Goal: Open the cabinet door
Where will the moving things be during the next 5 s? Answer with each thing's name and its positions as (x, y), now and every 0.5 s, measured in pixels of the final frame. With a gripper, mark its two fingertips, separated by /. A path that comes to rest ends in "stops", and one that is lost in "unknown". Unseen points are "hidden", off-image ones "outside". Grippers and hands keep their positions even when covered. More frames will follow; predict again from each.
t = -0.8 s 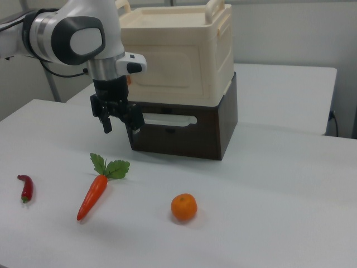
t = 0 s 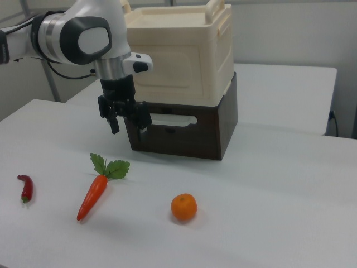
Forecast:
cream cabinet door with copper handle: (162, 71) (162, 71) (162, 71) (162, 71) (162, 71) (162, 71) (161, 72) (160, 72) (159, 73) (165, 80) (178, 85)
gripper: (142, 140)/(118, 133) (138, 133)/(113, 128) (137, 97)/(112, 92) (133, 79)/(111, 76) (123, 74)/(110, 73) (131, 73)/(120, 72) (127, 72)/(124, 71) (127, 72)/(124, 71) (123, 77)/(119, 77) (128, 95)/(122, 94) (161, 129)/(133, 123)

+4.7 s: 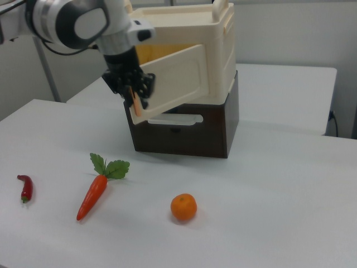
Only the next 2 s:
cream cabinet door with copper handle: (168, 83) (182, 86) (197, 90) (203, 91) (205, 92)
gripper: (144, 106)/(132, 105) (160, 136)/(130, 128) (141, 128)/(116, 121) (127, 128)/(105, 121) (130, 127)/(107, 120)

